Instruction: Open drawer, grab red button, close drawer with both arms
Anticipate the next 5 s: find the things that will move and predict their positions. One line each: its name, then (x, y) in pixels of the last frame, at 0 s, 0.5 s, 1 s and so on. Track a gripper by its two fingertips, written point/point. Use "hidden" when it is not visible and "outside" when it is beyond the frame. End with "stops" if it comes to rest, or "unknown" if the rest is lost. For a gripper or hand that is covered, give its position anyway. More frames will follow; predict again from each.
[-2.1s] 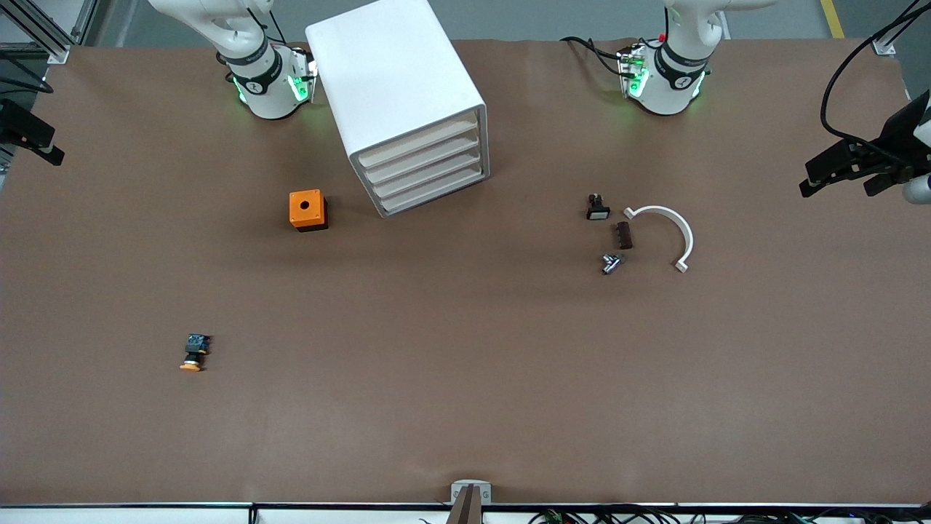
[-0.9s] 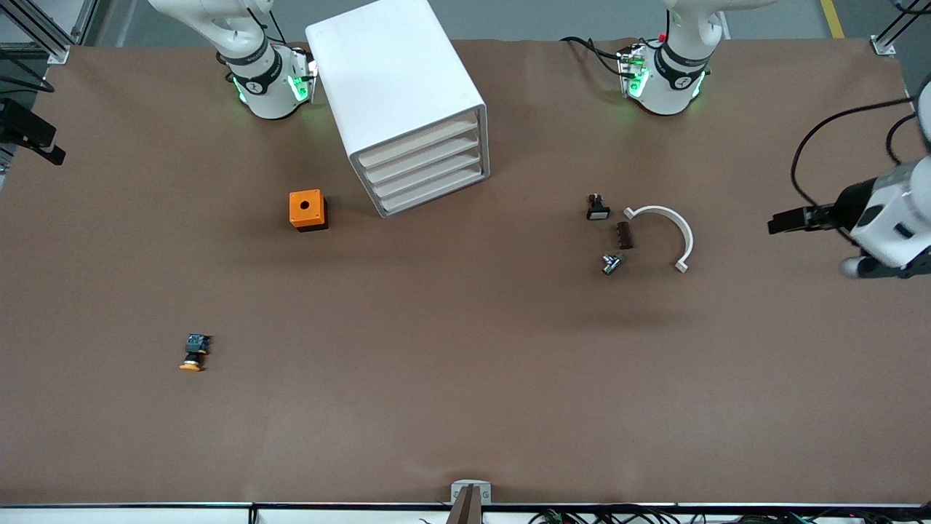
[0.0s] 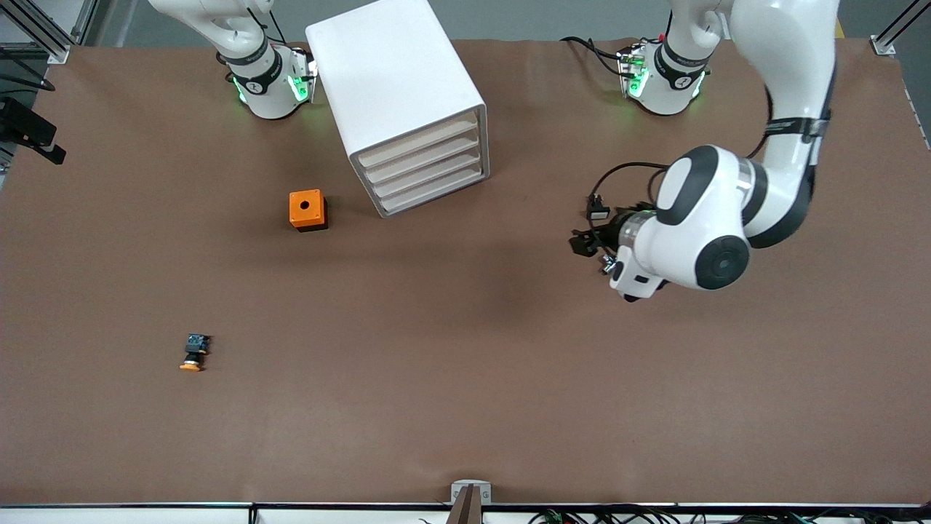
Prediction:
white cabinet drawer: (404, 115) (404, 115) (404, 115) (404, 115) (404, 115) (404, 115) (408, 123) (416, 143) (425, 162) (429, 172) (429, 172)
robot's left gripper: (577, 233)/(616, 212) (511, 232)/(525, 192) (475, 202)/(477, 169) (462, 173)/(462, 153) (452, 154)/(452, 141) (452, 146)/(452, 141) (453, 150)/(453, 146) (469, 179)/(469, 176) (478, 193)/(478, 189) (484, 213)/(489, 193) (501, 244)/(522, 209)
robot's right gripper: outside/(61, 159) outside/(61, 159) outside/(62, 159) outside/(61, 159) (15, 178)/(78, 180) (44, 219)/(102, 221) (65, 215)/(121, 223) (84, 211)/(138, 225) (179, 198)/(223, 225) (270, 195)/(306, 228) (359, 185)/(389, 219)

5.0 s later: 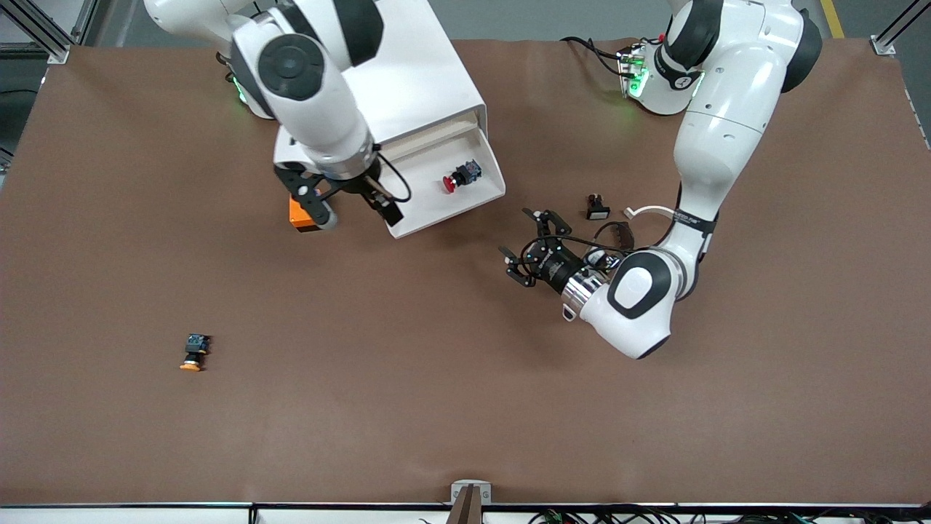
white cabinet drawer: (429, 172) (429, 172) (429, 172) (429, 172) (429, 172) (429, 172) (429, 172) (429, 172) (427, 168) (421, 153) (415, 139)
red push button with black body: (463, 176) (463, 176) (463, 176) (463, 177) (463, 179) (449, 189) (401, 220) (293, 287) (247, 327) (245, 337) (243, 347)
robot's left gripper: (502, 245)/(524, 210) (531, 279)/(559, 249) (525, 301)/(556, 274) (519, 299)/(553, 274) (521, 297)/(557, 274) (521, 297)/(558, 275) (506, 288)/(543, 268) (471, 267)/(508, 248) (443, 240)/(480, 223) (422, 219)/(459, 205) (405, 198)/(441, 183)
robot's right gripper: (363, 185)/(393, 219) (427, 174)/(455, 205) (449, 161)/(478, 190) (453, 163)/(481, 191) (460, 167)/(479, 185) (459, 173)/(473, 185) (386, 210)/(404, 220) (288, 271)/(308, 276) (238, 318)/(257, 320) (236, 332)/(254, 333) (236, 336)/(254, 338)

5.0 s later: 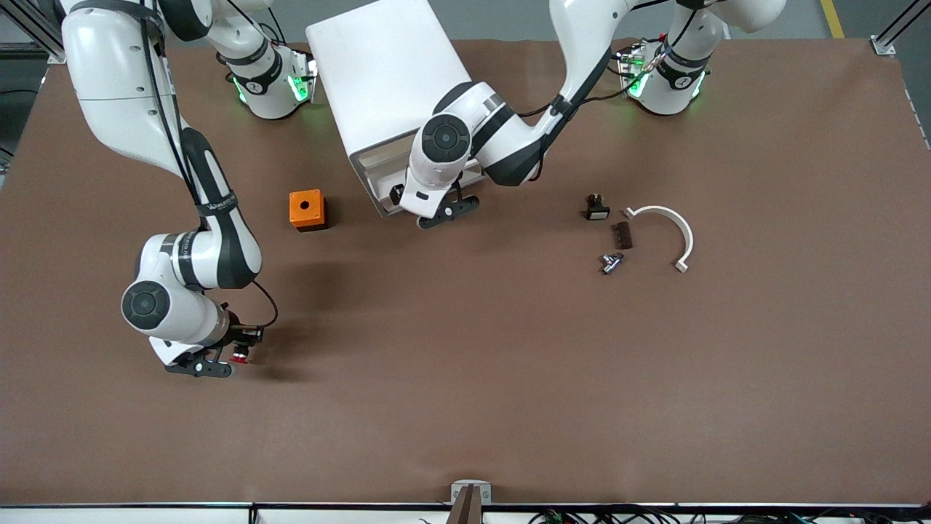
white cabinet drawer: (415, 138) (409, 125) (404, 115) stops
robot's left gripper: (404, 197)/(440, 182) (403, 188)/(436, 170) (402, 185)/(435, 167) (418, 212)/(452, 192) (529, 240)/(570, 215) (653, 214)/(701, 195) (746, 187)/(799, 176) (763, 175)/(818, 165) (779, 164)/(836, 157) (787, 183)/(844, 179) (790, 187)/(849, 184)
robot's right gripper: (236, 336)/(254, 338) (239, 338)/(256, 340) (238, 339)/(256, 340) (225, 339)/(257, 341) (203, 326)/(244, 329) (166, 294)/(213, 297) (95, 246)/(146, 250) (50, 207)/(107, 211) (34, 197)/(92, 203) (23, 169)/(84, 173) (17, 150)/(79, 154)

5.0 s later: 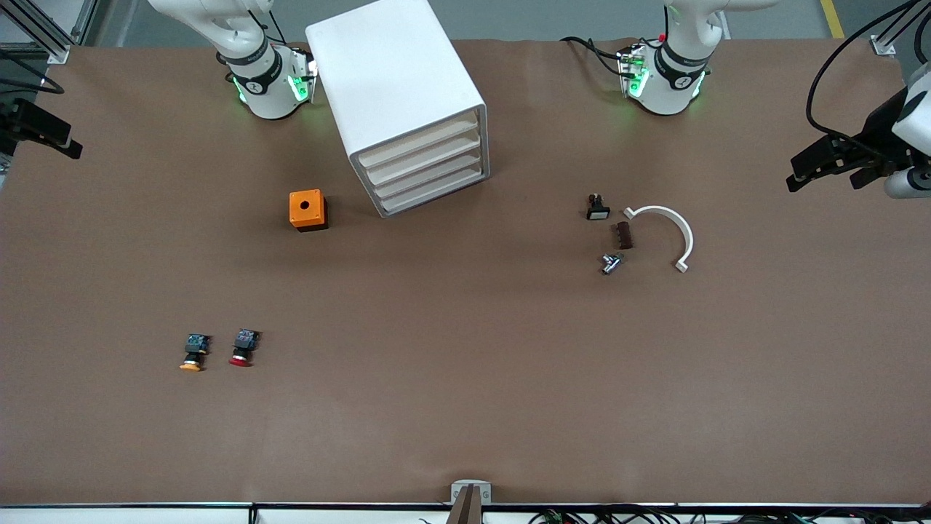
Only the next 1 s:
robot's right gripper: (17, 149)/(79, 153) (33, 139)/(93, 141) (37, 139)/(96, 141)

